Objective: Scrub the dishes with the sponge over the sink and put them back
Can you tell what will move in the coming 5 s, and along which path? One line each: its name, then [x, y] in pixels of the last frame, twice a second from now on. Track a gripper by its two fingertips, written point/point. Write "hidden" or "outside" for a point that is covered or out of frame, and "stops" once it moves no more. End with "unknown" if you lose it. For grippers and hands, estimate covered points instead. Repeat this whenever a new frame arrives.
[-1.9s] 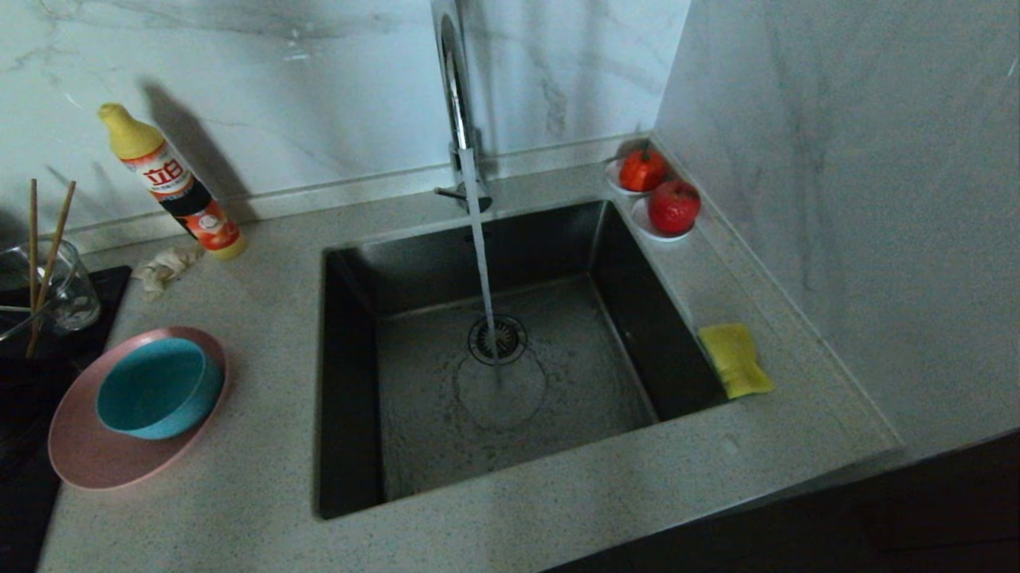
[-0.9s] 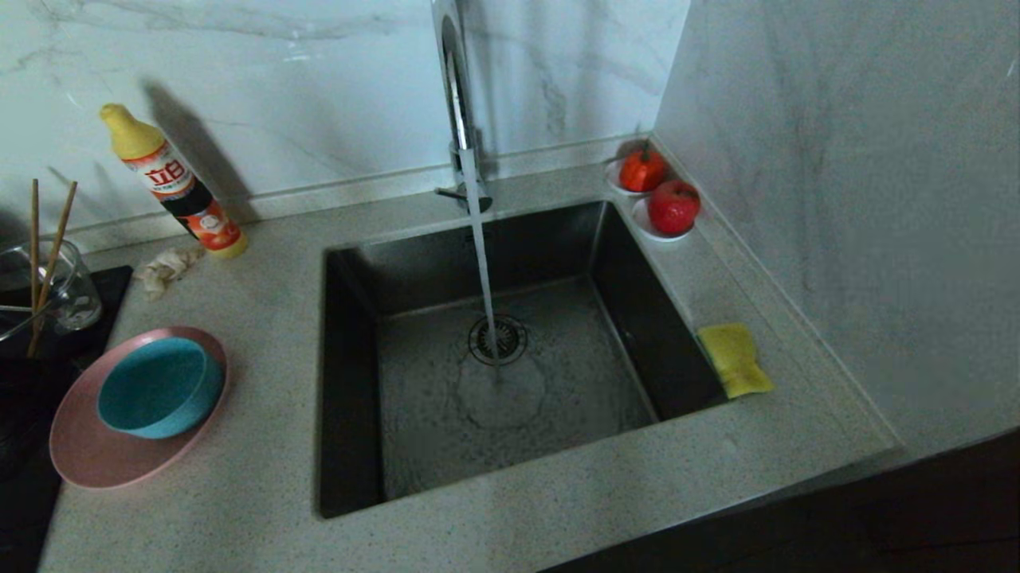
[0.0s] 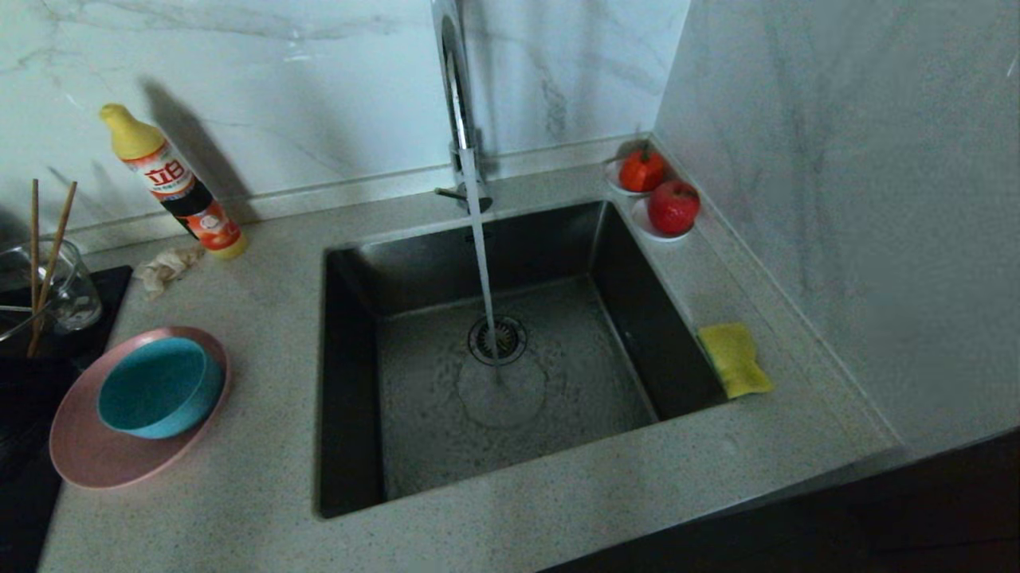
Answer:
robot's right gripper: outside outside outside outside [892, 434]/[893, 433] [830, 449]/[832, 449] [799, 471]/[832, 461] [759, 483]/[821, 461] [738, 477]/[810, 454] [724, 465]/[798, 441] [712, 449]/[786, 428]

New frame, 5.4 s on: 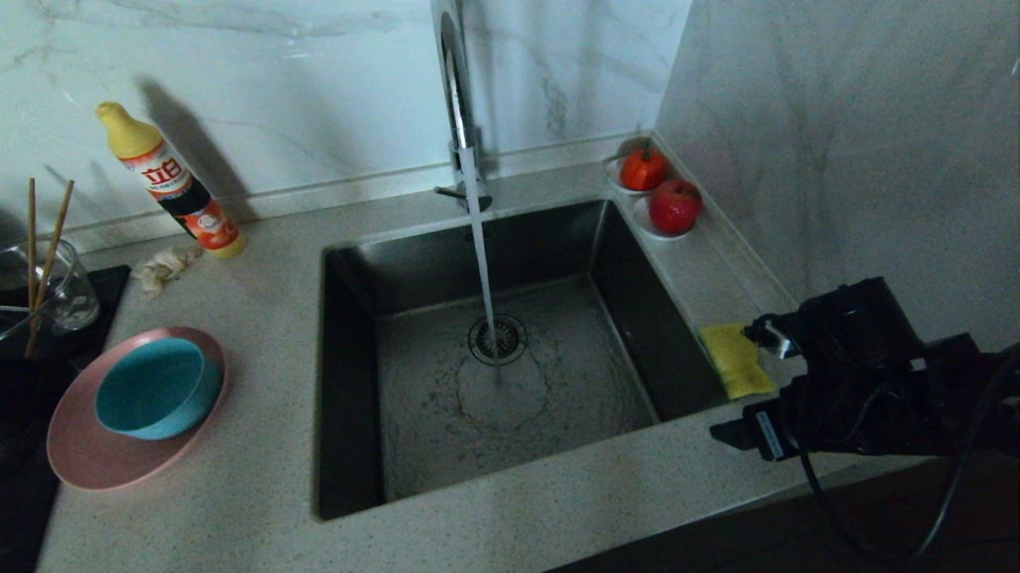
yellow and green sponge: [735, 360] [735, 360] [735, 360] [735, 360] [734, 360] [737, 352] [742, 341] [720, 379] [708, 435] [702, 471] [685, 487]
robot's right gripper: [716, 432]/[790, 412] [709, 406]/[782, 390] [703, 391]/[774, 374] [700, 394]/[770, 376] [720, 391]/[755, 382] [741, 385]/[743, 384] [756, 371]/[758, 370] [743, 420]/[745, 418] [741, 505]/[743, 502] [739, 544]/[741, 540] outside

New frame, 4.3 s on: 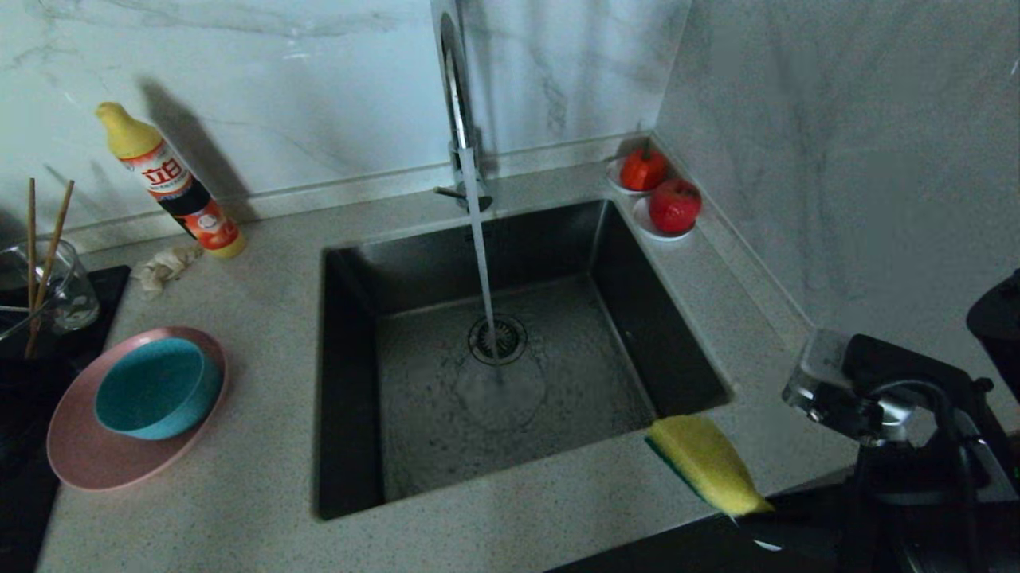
yellow and green sponge: [708, 466] [691, 482] [673, 497] [659, 508] [652, 501] [645, 494] [640, 488] [641, 484] [640, 485] [642, 481] [646, 477]
robot's left gripper: outside outside outside outside outside outside [54, 369]/[56, 369] [74, 357]/[76, 357] [82, 356]/[119, 336] [79, 376]/[147, 334] [87, 388]/[162, 336]
robot's right gripper: [745, 525]/[746, 522] [725, 570]/[726, 566] outside outside/[701, 570] outside [691, 566]/[692, 562] [678, 546]/[679, 543] [681, 546]/[683, 542] [679, 545]/[680, 542] [682, 541]/[683, 538] [685, 536]/[686, 533]

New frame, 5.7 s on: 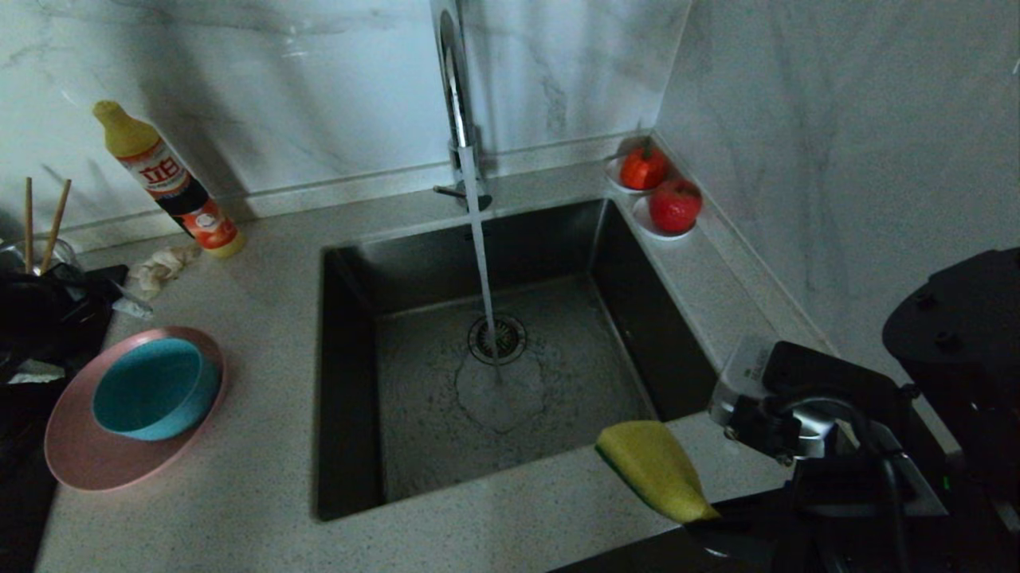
blue bowl: [158, 388] [158, 388] [158, 388] [158, 388] [158, 388] [151, 395] [144, 402] [133, 412] [128, 400] [120, 396] [115, 399]
pink plate: [137, 407] [137, 407] [137, 407] [137, 407] [137, 407] [144, 402] [150, 397] [181, 407] [185, 395] [178, 392] [172, 393]
robot's left gripper: [60, 370]/[148, 311] [3, 414]/[116, 368] [24, 455]/[133, 409] [39, 461]/[143, 415] [40, 467]/[142, 420] [43, 471]/[145, 424] [69, 461]/[124, 435] [97, 447]/[101, 445] [93, 432]/[96, 430] [76, 415]/[80, 413] [77, 430]/[80, 428]

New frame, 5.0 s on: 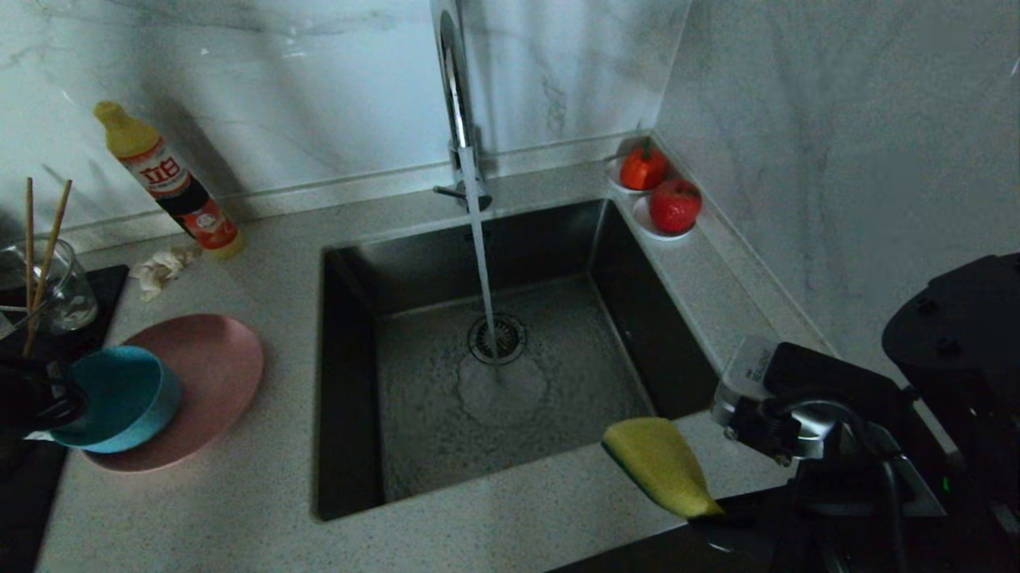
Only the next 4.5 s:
blue bowl: [115, 399] [117, 403] [120, 407] [123, 411] [123, 411] [123, 411] [126, 408] [139, 401] [163, 391] [166, 390]
robot's left gripper: [77, 430]/[80, 428] [89, 445]/[92, 444] [74, 454]/[109, 436] [46, 448]/[121, 410] [51, 440]/[135, 387] [56, 450]/[144, 394] [77, 443]/[159, 384] [97, 429]/[173, 372] [129, 414]/[198, 358] [107, 402]/[183, 347]

